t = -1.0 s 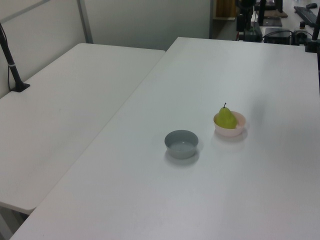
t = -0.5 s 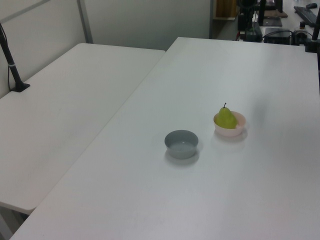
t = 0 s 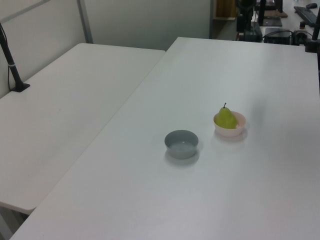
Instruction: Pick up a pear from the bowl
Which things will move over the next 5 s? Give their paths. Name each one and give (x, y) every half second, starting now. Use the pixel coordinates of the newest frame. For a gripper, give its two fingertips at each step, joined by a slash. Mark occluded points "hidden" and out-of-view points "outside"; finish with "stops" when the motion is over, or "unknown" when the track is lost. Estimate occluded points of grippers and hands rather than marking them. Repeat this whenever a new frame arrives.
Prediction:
green pear: (226, 121) (226, 121) (226, 121) (226, 121) (226, 121) (226, 121) (226, 121) (226, 120) (225, 100) (230, 80) (237, 60)
gripper: (248, 31)/(242, 41) (237, 41)/(234, 51) (233, 53)/(234, 65) (231, 75)/(235, 88) (230, 98)/(234, 111) (228, 107)/(232, 121) (228, 113)/(232, 126) (228, 115)/(231, 126) (226, 100)/(229, 110) (234, 74)/(238, 83) (241, 57)/(242, 64)

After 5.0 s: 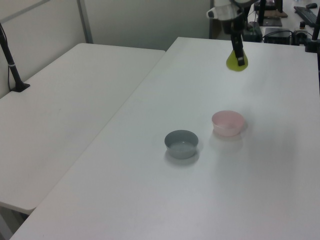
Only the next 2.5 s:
green pear: (237, 60) (237, 60) (228, 83) (226, 95) stops
gripper: (240, 58)/(242, 66) (240, 58)/(241, 65) (232, 80)/(232, 88) (229, 93)/(229, 101) (228, 91)/(228, 102) (231, 59)/(230, 70)

